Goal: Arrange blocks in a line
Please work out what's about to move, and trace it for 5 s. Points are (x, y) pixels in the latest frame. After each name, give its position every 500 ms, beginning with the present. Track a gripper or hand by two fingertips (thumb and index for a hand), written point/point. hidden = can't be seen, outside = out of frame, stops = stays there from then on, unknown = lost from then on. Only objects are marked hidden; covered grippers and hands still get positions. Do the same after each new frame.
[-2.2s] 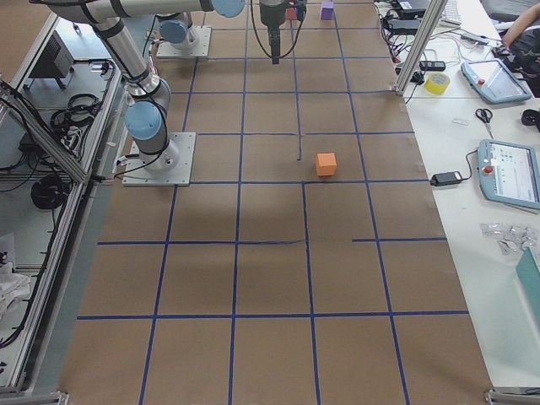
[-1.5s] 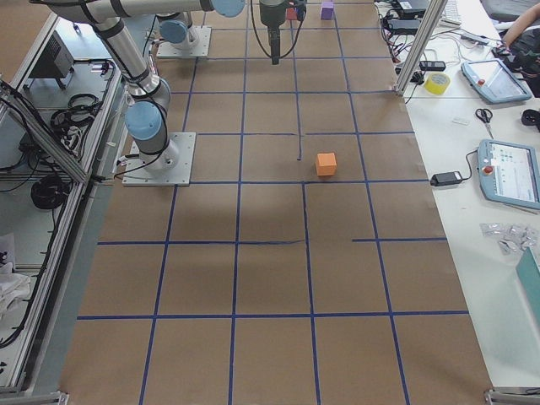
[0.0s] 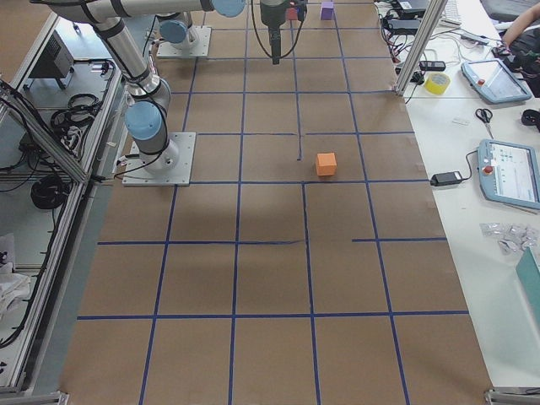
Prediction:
orange block: (326, 165) (326, 165) (326, 165) (326, 165) (326, 165) (326, 165) (326, 165) (326, 165) (326, 165) (325, 160) (324, 133)
robot's right gripper: (274, 48)/(276, 64) (277, 50)/(278, 67) (282, 59)/(286, 76) (295, 87)/(298, 105) (310, 110)/(313, 129) (323, 130)/(329, 147) (325, 144)/(330, 162) (326, 153)/(331, 171) (326, 153)/(330, 172) (325, 158)/(328, 172) (327, 152)/(329, 162)

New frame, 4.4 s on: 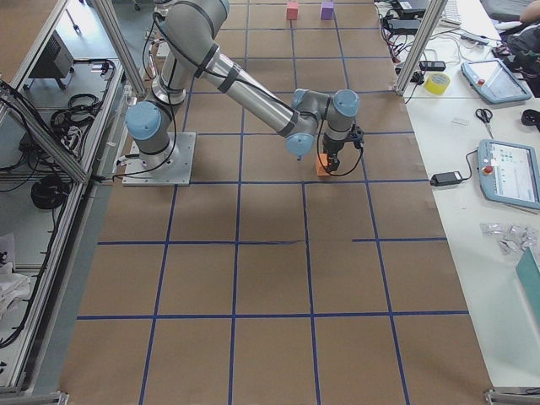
orange block: (326, 165) (324, 138) (323, 112) (321, 85) (319, 79) (317, 77) stops
human hand: outside outside outside (506, 45)/(501, 46) (525, 45)/(521, 47) (527, 45)/(524, 47) (519, 45)/(515, 47) (511, 45)/(506, 47) stops
robot's left gripper: outside outside outside outside outside outside outside outside outside outside (324, 15)/(326, 24)
robot's right gripper: (325, 156)/(329, 173) (326, 156)/(328, 167) (329, 117)/(330, 127) (323, 82)/(323, 91) (320, 74)/(320, 82) (317, 75)/(318, 83) (314, 77)/(316, 85) (315, 71)/(317, 83) (319, 57)/(321, 71) (316, 51)/(319, 67) (301, 60)/(302, 76)

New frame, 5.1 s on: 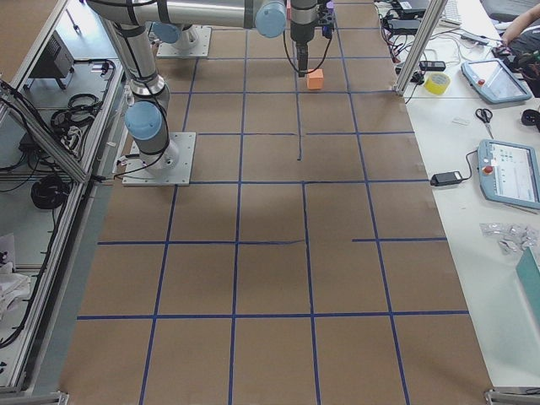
orange block: (315, 79) (315, 79) (315, 78) (318, 64) (320, 49) (318, 32) (315, 16) (313, 1) (311, 6) stops
robot's left gripper: (326, 24)/(328, 33) (327, 58)/(329, 67) (322, 71)/(324, 81) (326, 69)/(327, 76) (330, 42)/(331, 46) (330, 4)/(331, 8) outside outside (322, 3)/(322, 6) (321, 7)/(320, 10) (321, 9)/(321, 12)
robot's right gripper: (300, 60)/(302, 77) (294, 58)/(296, 74) (289, 56)/(291, 73) stops

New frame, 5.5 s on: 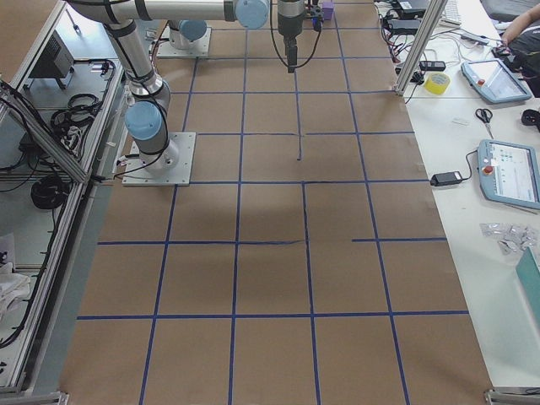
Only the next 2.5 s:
robot's left gripper: (320, 10)/(320, 13) outside/(317, 5) outside outside outside outside

